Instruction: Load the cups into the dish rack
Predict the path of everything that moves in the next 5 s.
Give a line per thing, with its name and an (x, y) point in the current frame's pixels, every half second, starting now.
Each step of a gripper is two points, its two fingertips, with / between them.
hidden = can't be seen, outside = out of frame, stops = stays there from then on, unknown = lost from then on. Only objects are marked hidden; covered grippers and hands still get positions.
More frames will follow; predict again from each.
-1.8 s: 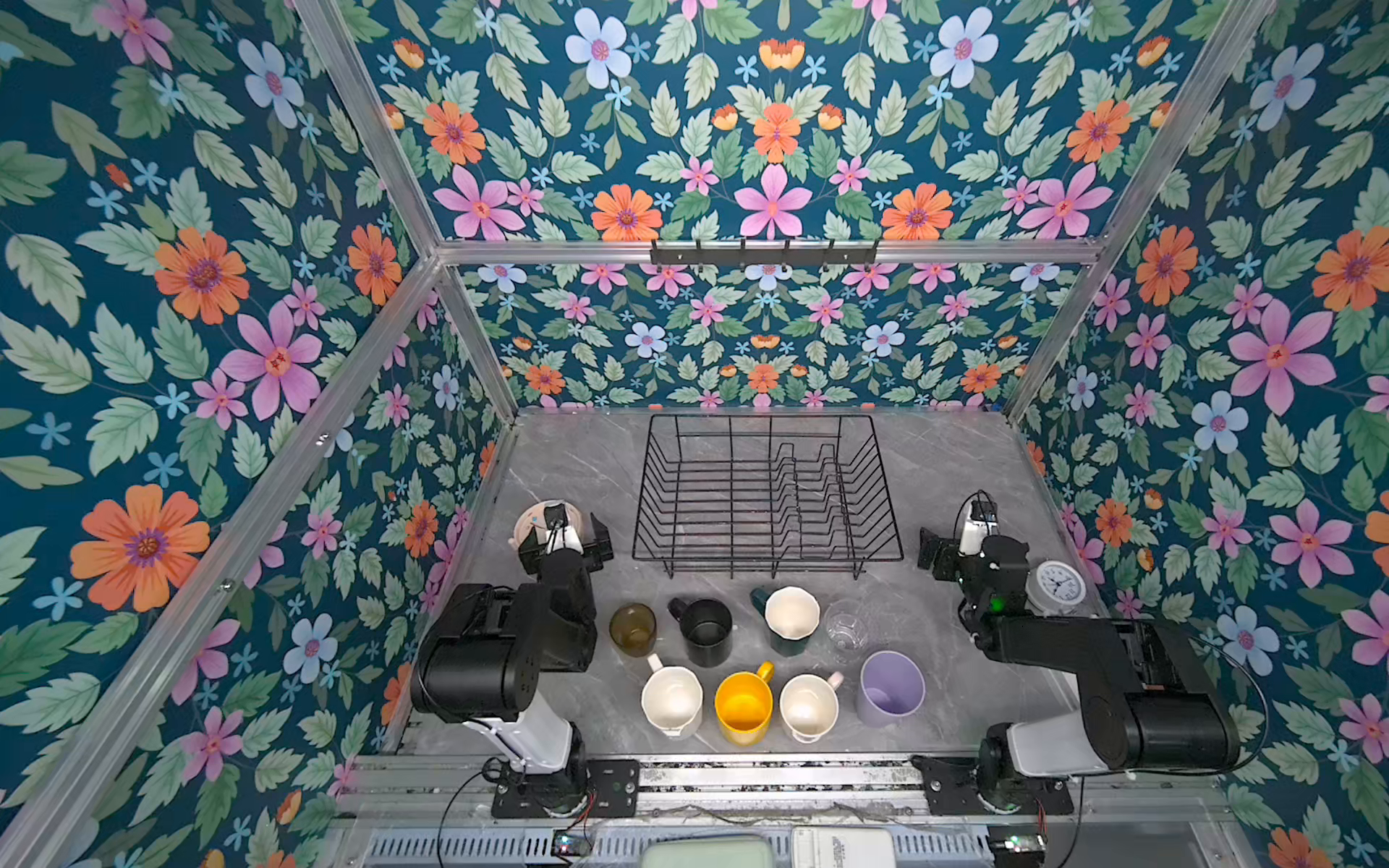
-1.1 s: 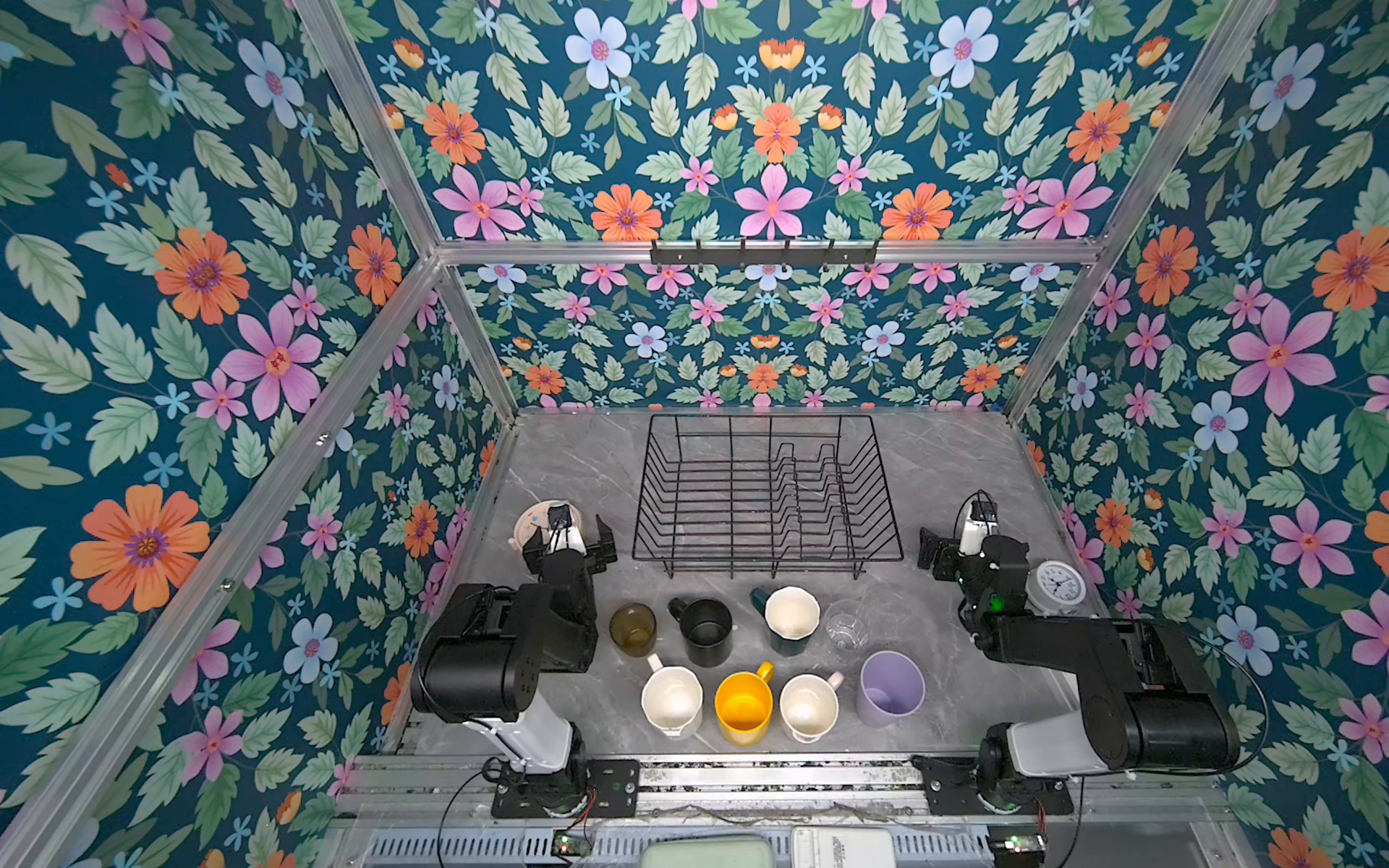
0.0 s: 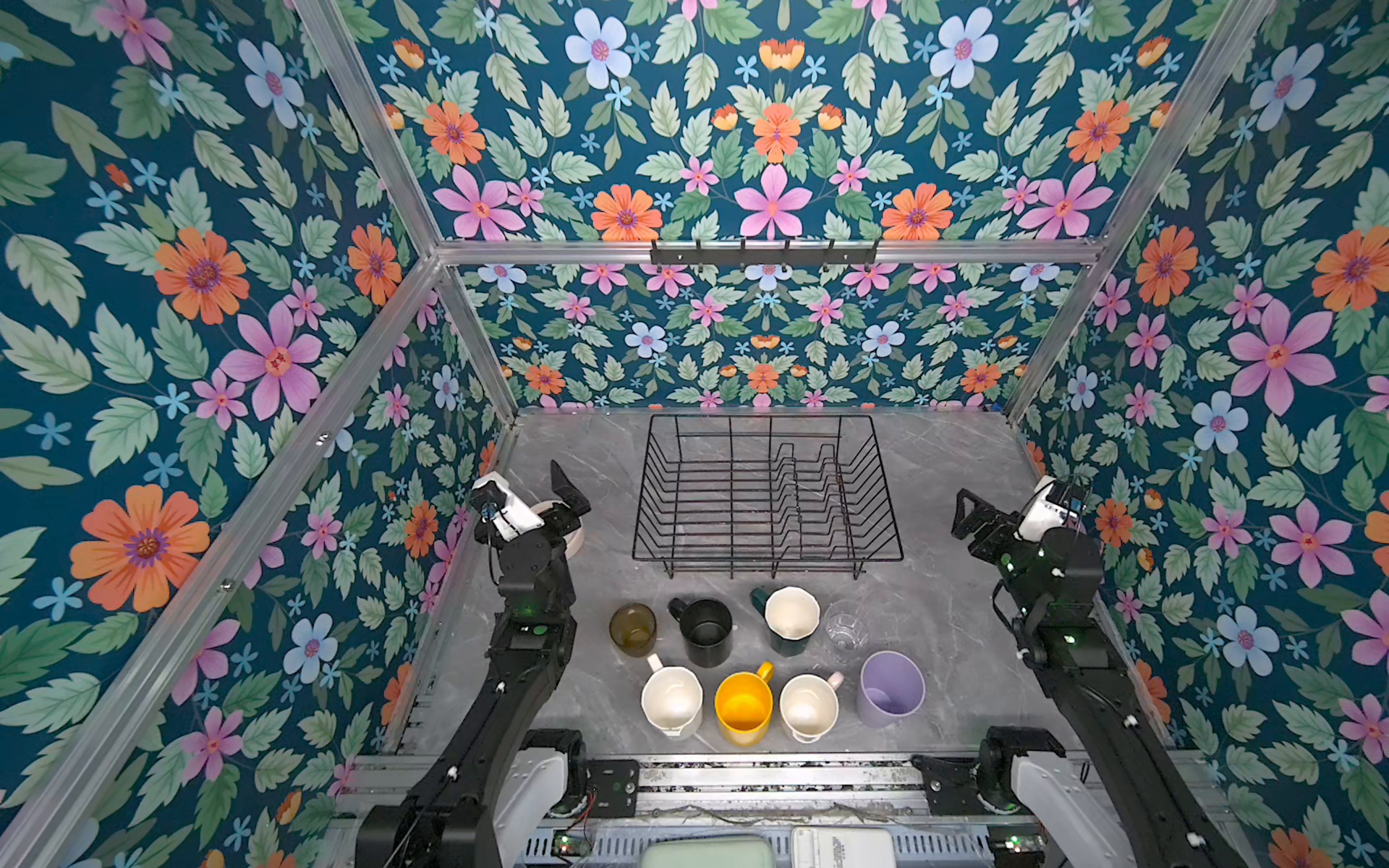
olive translucent cup: (632, 629) (632, 629) (632, 629) (632, 629) (632, 629) (632, 629) (632, 629) (632, 629) (630, 619) (645, 564) (730, 504)
robot's left gripper: (496, 493)/(552, 464) (511, 449)/(571, 431) (542, 538)/(592, 521) (577, 631)/(613, 616) (587, 634)/(617, 620) (594, 640)/(625, 629) (592, 642)/(618, 630) (600, 647)/(623, 636) (612, 634)/(615, 633) (596, 555)/(599, 554) (716, 490)/(718, 490)
robot's right gripper: (962, 492)/(1009, 514) (924, 541)/(963, 552) (906, 554)/(949, 562) (900, 547)/(946, 553) (897, 546)/(941, 552) (894, 546)/(938, 551) (892, 550)/(936, 554) (890, 552)/(933, 555) (889, 555)/(932, 558) (882, 549)/(922, 552) (862, 529)/(880, 529)

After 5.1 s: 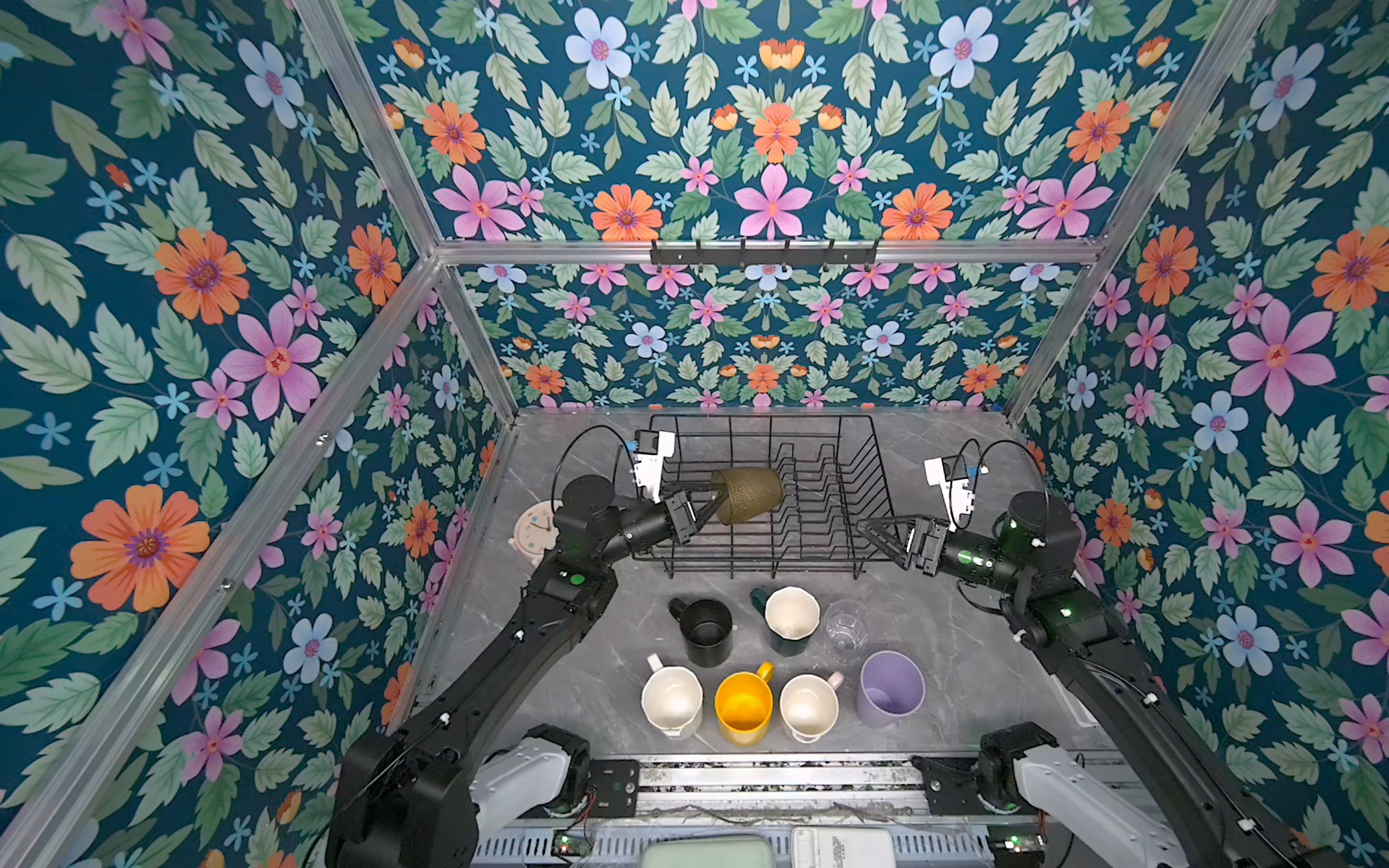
olive translucent cup: (747, 493) (753, 512) (759, 519) (761, 523) (760, 523) (760, 523) (774, 516) (839, 476) (866, 439) (854, 430) (835, 431)
robot's left gripper: (727, 486)/(728, 486) (737, 504)/(738, 505) (744, 511)/(745, 511) (749, 513)/(750, 514) (751, 514)/(751, 515) (751, 514)/(751, 515) (742, 509)/(755, 520) (666, 500)/(704, 498) (576, 504)/(632, 495) (566, 504)/(627, 500) (563, 510)/(625, 507)
robot's right gripper: (859, 523)/(873, 523) (824, 514)/(828, 511) (779, 517)/(786, 513) (762, 525)/(768, 521) (761, 526)/(764, 525) (763, 526)/(766, 524) (772, 522)/(776, 519) (852, 479)/(864, 480) (866, 445)/(895, 446) (853, 429)/(883, 428) (829, 430)/(858, 426)

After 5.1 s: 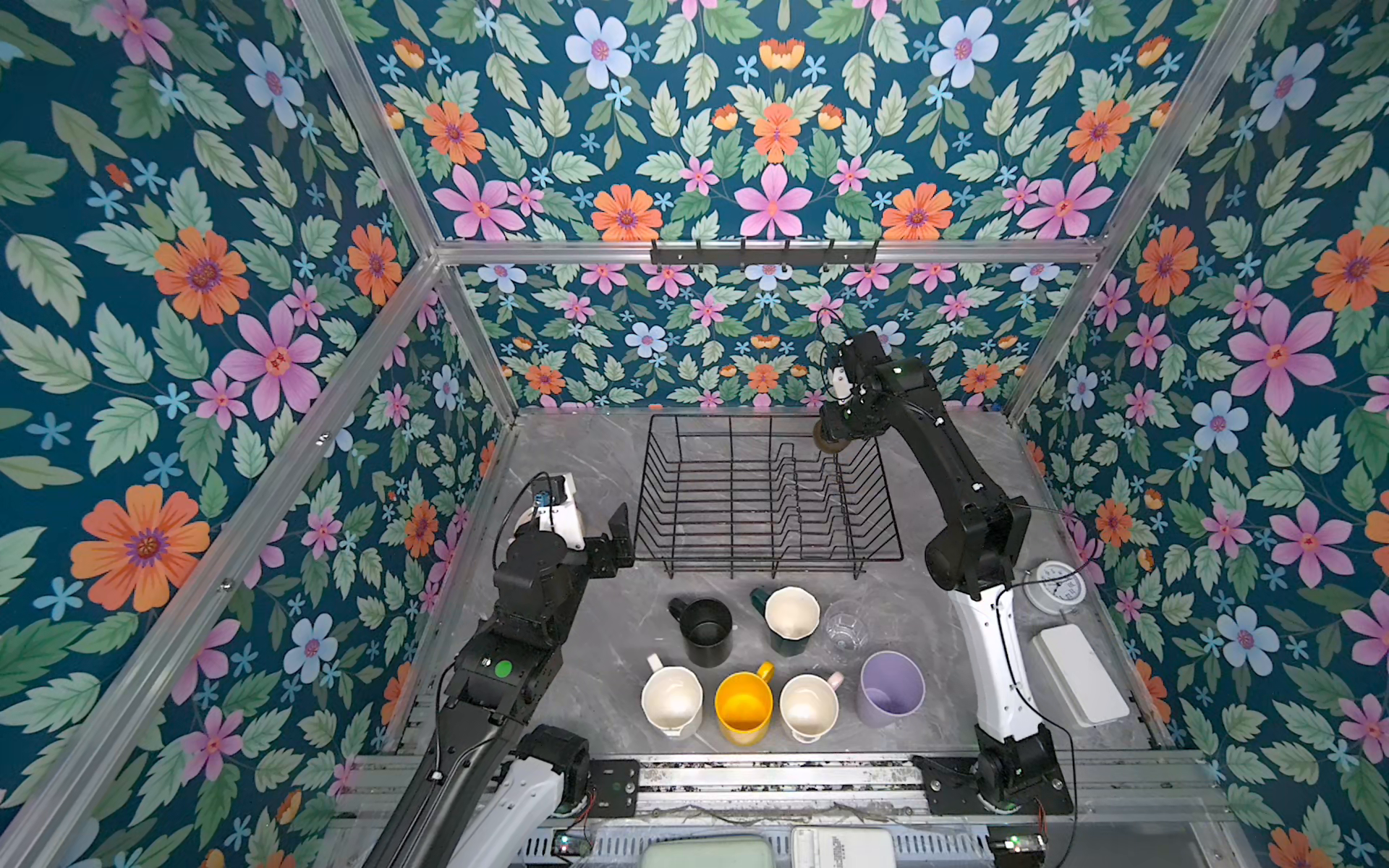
lilac plastic cup: (890, 688) (890, 688) (890, 688) (890, 688) (890, 688) (890, 688) (890, 688) (890, 688) (890, 688) (907, 675) (946, 616)
robot's right gripper: (828, 433)/(856, 429) (825, 444)/(852, 439) (821, 453)/(848, 448) (815, 456)/(851, 449) (832, 459)/(872, 454) (878, 550)/(920, 547) (896, 639)/(932, 635) (906, 683)/(933, 679) (914, 685)/(922, 684) (934, 673)/(937, 673) (973, 614)/(976, 614)

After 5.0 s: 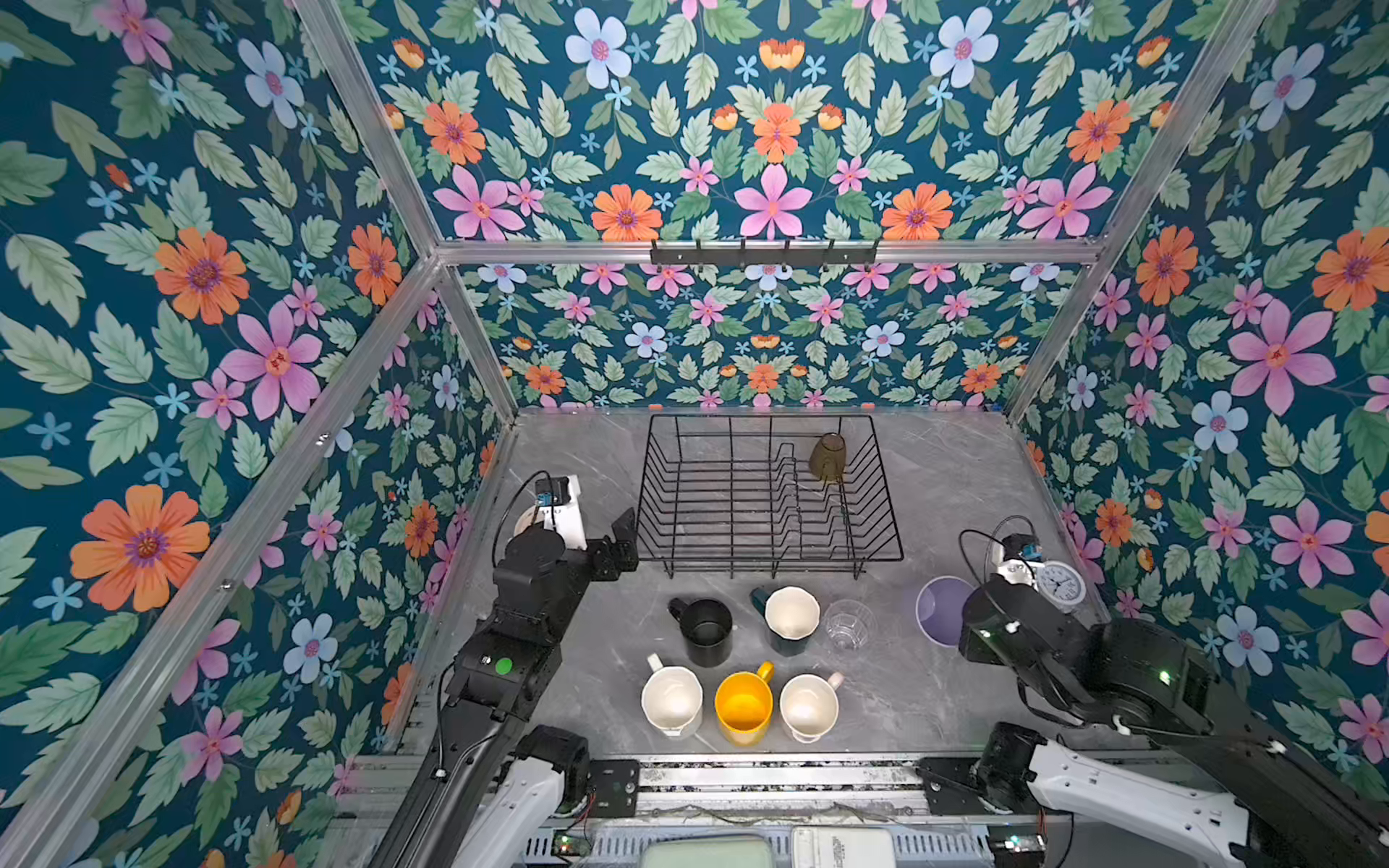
lilac plastic cup: (948, 612) (885, 570) (850, 541) (822, 535) (816, 536) (814, 536) (814, 538) (816, 538) (811, 537) (808, 501) (804, 455)
robot's left gripper: (573, 513)/(632, 512) (656, 507)/(697, 527) (707, 504)/(732, 538) (741, 506)/(761, 545) (772, 509)/(787, 553) (795, 514)/(807, 562) (806, 520)/(815, 567) (806, 523)/(813, 564) (802, 522)/(810, 563) (788, 493)/(808, 531) (778, 450)/(812, 472)
robot's right gripper: (972, 610)/(975, 611) (917, 569)/(919, 570) (879, 542)/(880, 543) (856, 531)/(857, 532) (853, 532)/(853, 533) (848, 532)/(848, 533) (845, 533)/(845, 534) (846, 535)/(845, 535) (852, 532)/(853, 534) (876, 532)/(888, 538) (897, 557)/(927, 564)

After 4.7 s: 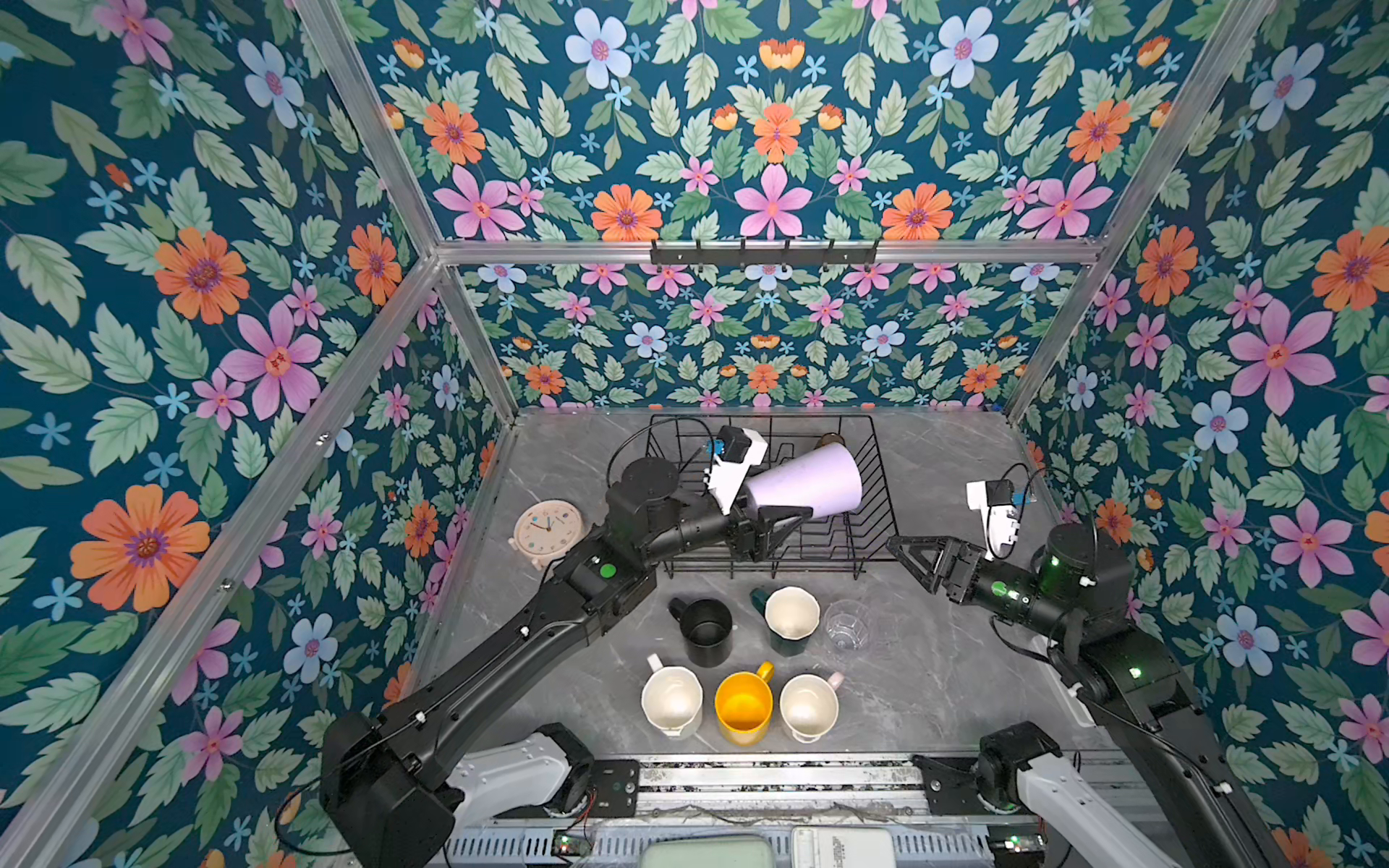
lilac plastic cup: (807, 484) (803, 441) (796, 428) (792, 444) (792, 455) stops
robot's left gripper: (784, 477)/(811, 509) (775, 437)/(812, 456) (771, 419)/(806, 437) (768, 438)/(801, 456) (768, 450)/(800, 467) (770, 454)/(801, 470) (764, 448)/(804, 467) (744, 435)/(794, 452) (631, 478)/(693, 475) (592, 576)/(645, 563) (606, 659)/(645, 647)
robot's right gripper: (888, 541)/(908, 547) (896, 562)/(928, 569) (895, 583)/(930, 587) (895, 601)/(929, 604) (899, 613)/(933, 615) (897, 615)/(931, 620) (896, 614)/(931, 619) (898, 610)/(934, 616) (904, 610)/(943, 620) (895, 596)/(934, 606) (888, 587)/(927, 597)

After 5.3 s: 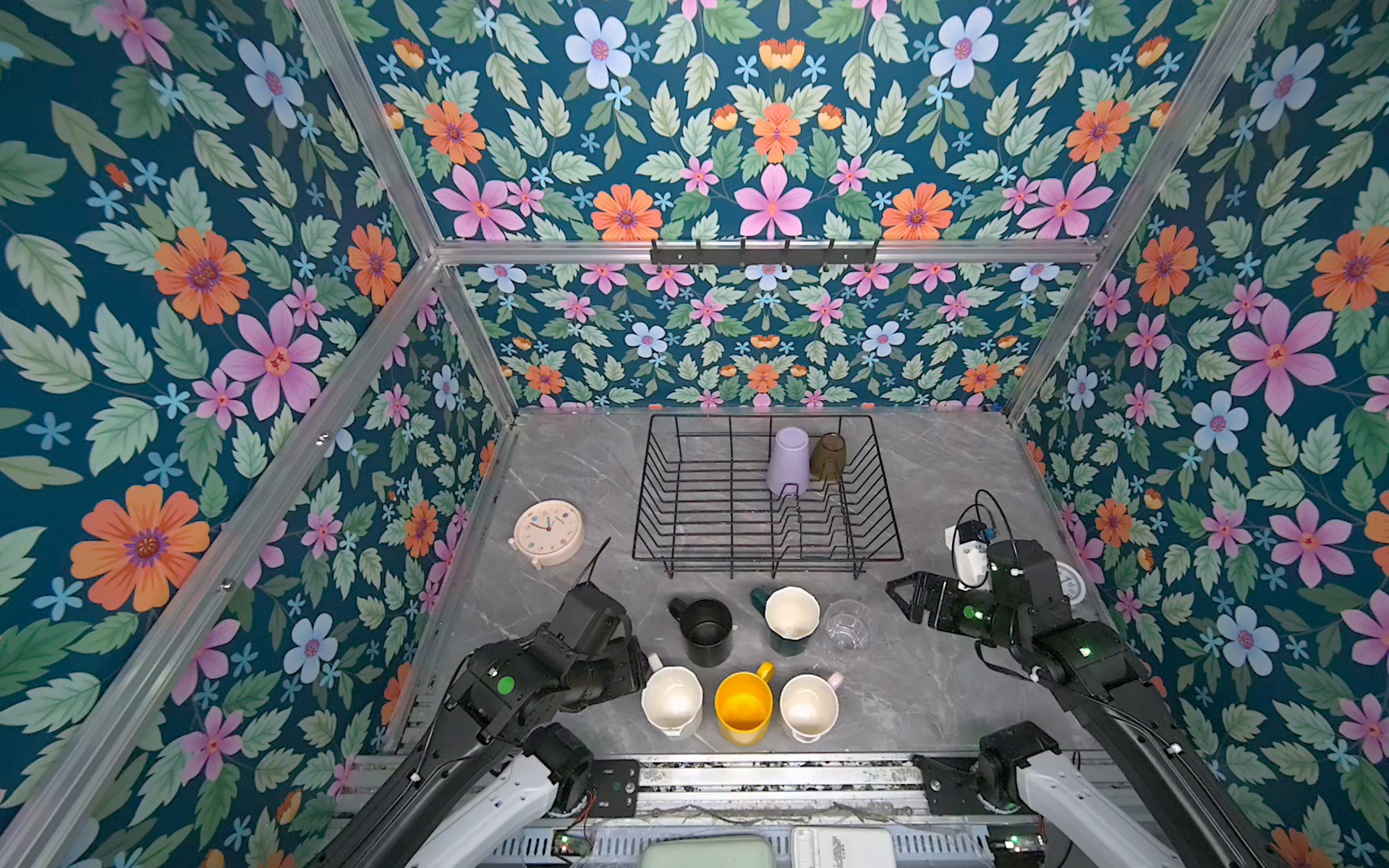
white faceted mug: (673, 699) (673, 699) (673, 699) (672, 691) (653, 668) (634, 644) (673, 577) (706, 520) (746, 523) (780, 533) (784, 536)
robot's left gripper: (610, 678)/(648, 667) (625, 688)/(660, 683) (640, 690)/(665, 689) (648, 689)/(655, 688) (639, 683)/(643, 683) (607, 644)/(612, 644) (634, 571)/(638, 571) (679, 513)/(682, 513) (740, 515)/(742, 516) (757, 520)/(758, 522) (761, 523)/(761, 525)
robot's right gripper: (888, 587)/(926, 598) (890, 587)/(929, 597) (890, 588)/(929, 598) (891, 591)/(930, 601) (891, 592)/(930, 601) (890, 590)/(928, 599) (884, 582)/(919, 590) (869, 567)/(896, 571) (856, 552)/(867, 551) (848, 546)/(851, 543) (823, 547)/(825, 542)

